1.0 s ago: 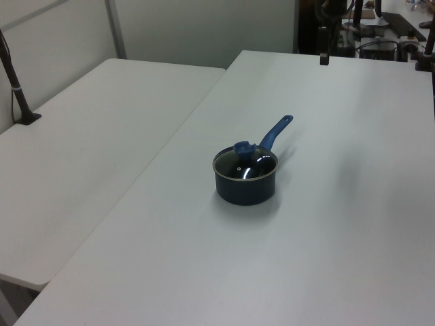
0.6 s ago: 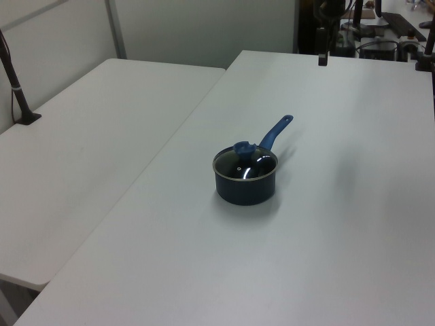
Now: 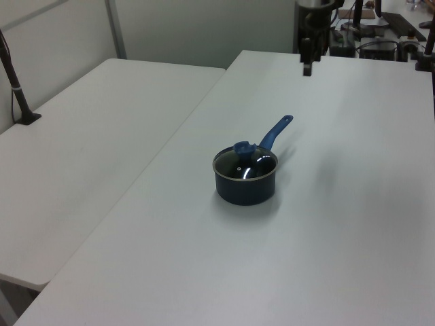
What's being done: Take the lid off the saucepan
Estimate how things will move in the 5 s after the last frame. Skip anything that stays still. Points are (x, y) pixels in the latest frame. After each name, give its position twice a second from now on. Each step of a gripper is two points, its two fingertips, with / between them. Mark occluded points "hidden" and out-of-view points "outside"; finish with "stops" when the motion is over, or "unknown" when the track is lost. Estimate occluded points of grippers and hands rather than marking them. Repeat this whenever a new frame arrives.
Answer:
glass lid with blue knob: (245, 162) (245, 162) (245, 162) (246, 160) (247, 156) (276, 126) (307, 142) (321, 156) stops
gripper: (315, 63)/(306, 77) (269, 106)/(252, 119) (253, 137)/(236, 152) (250, 146)/(239, 156) (248, 142)/(237, 152) (284, 110)/(276, 118) (319, 132)/(313, 142) (322, 142)/(316, 152) (321, 144)/(316, 154) (324, 144)/(318, 156) (326, 83)/(318, 99)

